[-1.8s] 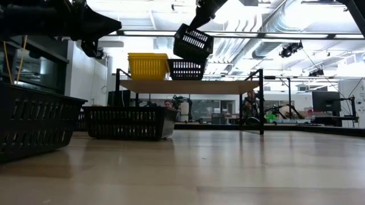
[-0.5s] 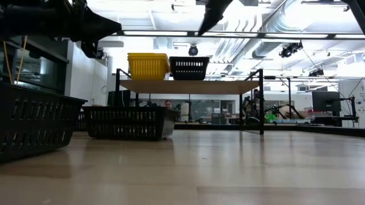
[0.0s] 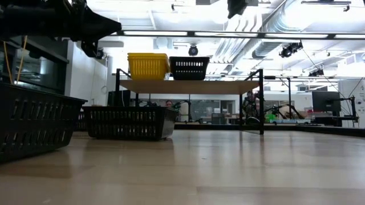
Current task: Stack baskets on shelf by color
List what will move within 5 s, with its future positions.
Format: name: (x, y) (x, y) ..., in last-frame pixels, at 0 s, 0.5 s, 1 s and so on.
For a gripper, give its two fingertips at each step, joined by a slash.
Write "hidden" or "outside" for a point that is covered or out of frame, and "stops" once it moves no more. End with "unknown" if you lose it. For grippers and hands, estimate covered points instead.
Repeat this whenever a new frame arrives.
small black basket: hidden hidden hidden hidden hidden hidden hidden hidden hidden (238, 3) (201, 14)
robot's left gripper: (122, 26)/(122, 26) (122, 26)/(122, 26) (122, 24)/(122, 24) (122, 23)/(122, 23) (120, 23)/(120, 23) (116, 16)/(116, 16) (116, 16)/(116, 16) (117, 19)/(117, 19) stops
robot's right gripper: (232, 10)/(230, 17) outside/(232, 4) (258, 4)/(253, 13) (286, 22)/(285, 31) (292, 28)/(291, 38) (333, 52)/(329, 59) outside outside outside outside outside

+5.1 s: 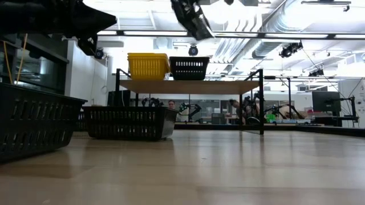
small black basket: (192, 17) (190, 38) (198, 43) (201, 49) (195, 56) (193, 55) (193, 56) (194, 58) (190, 65) (186, 67) (186, 67)
robot's left gripper: (117, 20)/(117, 20) (119, 22)/(119, 22) (120, 28)/(120, 28) (120, 30)/(120, 30) (120, 31)/(120, 31) (120, 32)/(120, 32) (120, 32)/(120, 32) (120, 32)/(120, 32) (120, 32)/(120, 32) (120, 33)/(120, 33) (125, 20)/(125, 20)
robot's right gripper: (187, 3)/(187, 3) (183, 30)/(183, 30) (186, 33)/(186, 33) (188, 45)/(188, 45) (184, 51)/(184, 51) (185, 51)/(185, 51) (183, 51)/(183, 51) (187, 54)/(187, 54) (189, 55)/(182, 51) (200, 46)/(198, 44) (217, 64)/(217, 64)

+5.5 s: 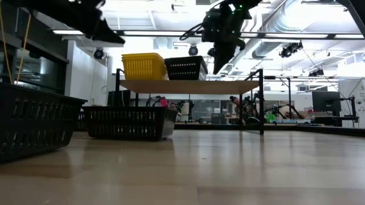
small black basket: (131, 122) (131, 122) (131, 122) (131, 122) (131, 122) (131, 122) (131, 122) (131, 122) (131, 122) (132, 121) (139, 116)
robot's left gripper: (125, 42)/(125, 42) (127, 75)/(127, 75) (130, 76)/(130, 76) (123, 60)/(123, 60) (120, 42)/(120, 42) (110, 13)/(110, 13) outside outside (109, 22)/(109, 22) (109, 26)/(109, 26) (106, 23)/(106, 23)
robot's right gripper: (215, 74)/(215, 74) (206, 71)/(206, 71) (201, 69)/(201, 69) (213, 67)/(213, 67) (222, 45)/(222, 45) (221, 29)/(221, 29) (184, 57)/(184, 57) (151, 38)/(155, 43) (183, 66)/(193, 72) (171, 96)/(183, 103) (167, 110)/(179, 116)

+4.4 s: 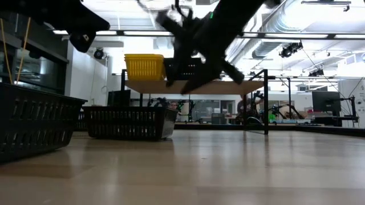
small black basket: (131, 122) (138, 117) (150, 102) (181, 51) (196, 11) (190, 24) (184, 45) (185, 49) (186, 53) (185, 56) (184, 66)
robot's left gripper: (110, 27)/(110, 27) (106, 23)/(106, 23) (106, 23)/(106, 23) (107, 24)/(107, 24) (110, 14)/(110, 14) (111, 24)/(111, 24) (112, 28)/(112, 28) (115, 26)/(115, 26) stops
robot's right gripper: (170, 85)/(182, 92) (167, 110)/(179, 116) (180, 112)/(181, 112) (202, 33)/(202, 33) outside (191, 14)/(191, 14) (186, 38)/(186, 38) (186, 41)/(186, 41) (185, 44)/(185, 44) (184, 44)/(184, 45) (189, 37)/(188, 41)

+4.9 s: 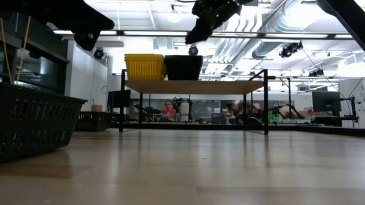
robot's left gripper: (115, 26)/(115, 26) (123, 24)/(123, 24) (130, 29)/(130, 29) (133, 14)/(133, 14) (133, 14)/(133, 14) (133, 16)/(133, 16) (133, 17)/(133, 17) (127, 15)/(121, 7) (92, 56)/(70, 34) (70, 104)/(40, 100) (42, 135)/(19, 136)
robot's right gripper: (185, 39)/(185, 43) (213, 41)/(209, 50) (238, 33)/(236, 38) (242, 28)/(239, 34) (242, 33)/(239, 37) (240, 29)/(240, 30) (241, 27)/(241, 27) (241, 30)/(241, 30) (237, 38)/(237, 38) stops

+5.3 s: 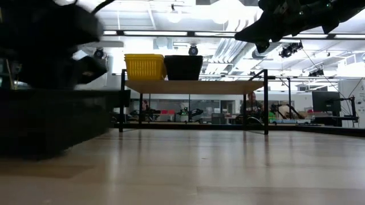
large black basket: (52, 121) (178, 47) (218, 16) (238, 27) (226, 52) (223, 59) (226, 67) stops
robot's left gripper: (75, 124)/(75, 124) (179, 58)/(179, 58) (211, 14)/(211, 14) (224, 23)/(224, 23) (211, 54)/(211, 54) (209, 59)/(209, 58) (205, 60)/(212, 57) (208, 44)/(219, 39) outside outside outside
robot's right gripper: (236, 36)/(236, 36) (233, 25)/(233, 25) outside outside outside outside outside outside outside (241, 13)/(241, 13) (241, 38)/(241, 38)

